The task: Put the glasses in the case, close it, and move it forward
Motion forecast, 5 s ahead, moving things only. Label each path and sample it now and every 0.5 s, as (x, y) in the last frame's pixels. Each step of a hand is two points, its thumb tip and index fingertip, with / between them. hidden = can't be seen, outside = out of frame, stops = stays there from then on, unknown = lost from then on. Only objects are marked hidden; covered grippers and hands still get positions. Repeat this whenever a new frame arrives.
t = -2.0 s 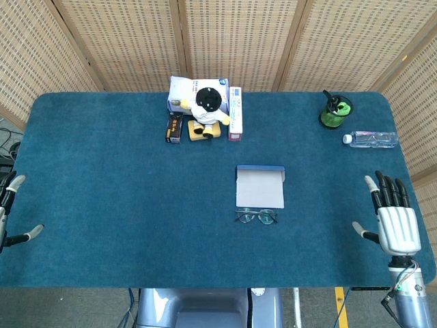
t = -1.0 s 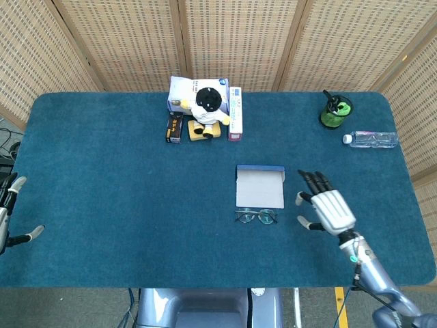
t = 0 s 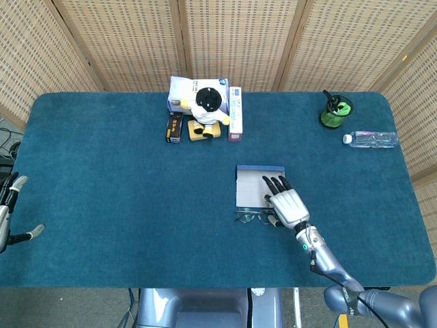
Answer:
thin-framed glasses: (256, 217) (256, 217) (256, 217) (256, 215) (256, 205) (262, 188) (262, 180) (261, 177) stops
right robot hand: (269, 217)/(267, 206) (264, 219)/(262, 208) (260, 217)/(260, 208) (259, 215)/(259, 207) (257, 206)/(257, 197) (267, 196)/(264, 176) (266, 185)/(264, 172) (264, 181)/(264, 170) (264, 179)/(264, 169) (266, 179)/(265, 149) (267, 190)/(259, 154)

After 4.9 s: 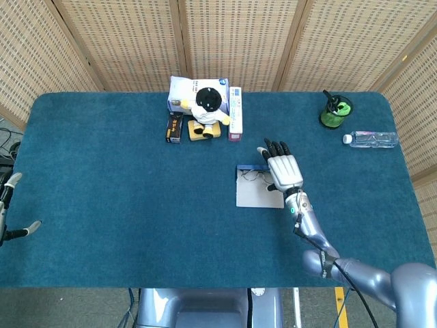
right robot hand: (268, 188)/(258, 148) (265, 198)/(261, 178) (269, 188)/(264, 173) (267, 189)/(261, 169) (263, 189)/(257, 169) (260, 189)/(255, 171) (259, 188)/(253, 169) (258, 188)/(251, 167) (258, 189)/(251, 169) (258, 190)/(251, 171) (257, 191)/(248, 166)

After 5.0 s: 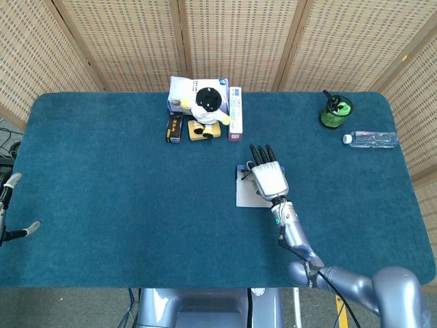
thin-framed glasses: (262, 176) (262, 176) (262, 176) (262, 176) (262, 176) (262, 176) (263, 173) (263, 166) (265, 157) (266, 152) (266, 152)
blue folding glasses case: (260, 187) (260, 187) (260, 187) (260, 187) (260, 187) (260, 187) (261, 183) (262, 175) (264, 165) (265, 156) (265, 155)
right robot hand: (257, 191)/(248, 166) (258, 198)/(251, 179) (256, 206)/(248, 189) (256, 208)/(247, 191) (255, 208)/(247, 193) (255, 208)/(247, 192) (257, 205)/(248, 190) (257, 197)/(251, 180) (259, 184)/(255, 167) (263, 172)/(258, 154) (262, 167)/(257, 150)

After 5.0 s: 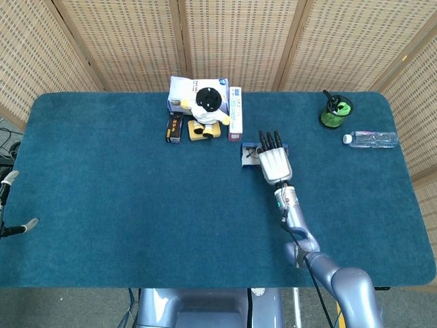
thin-framed glasses: (266, 152) (266, 152) (266, 158) (262, 187) (266, 209) (268, 218) (268, 218) hidden hidden hidden hidden
blue folding glasses case: (265, 155) (265, 156) (265, 160) (262, 188) (265, 209) (267, 217) stops
left robot hand: (38, 219)/(18, 172) (37, 218)/(17, 171) (40, 219)/(20, 172) (42, 221)/(24, 173) stops
right robot hand: (262, 167)/(257, 150) (263, 170)/(259, 155) (263, 174)/(259, 161) (265, 201)/(259, 188) (272, 220)/(263, 208) (272, 225)/(263, 215) (270, 221)/(262, 212) (268, 220)/(244, 192) (273, 228)/(246, 194) (278, 234)/(251, 204) (271, 228)/(255, 208)

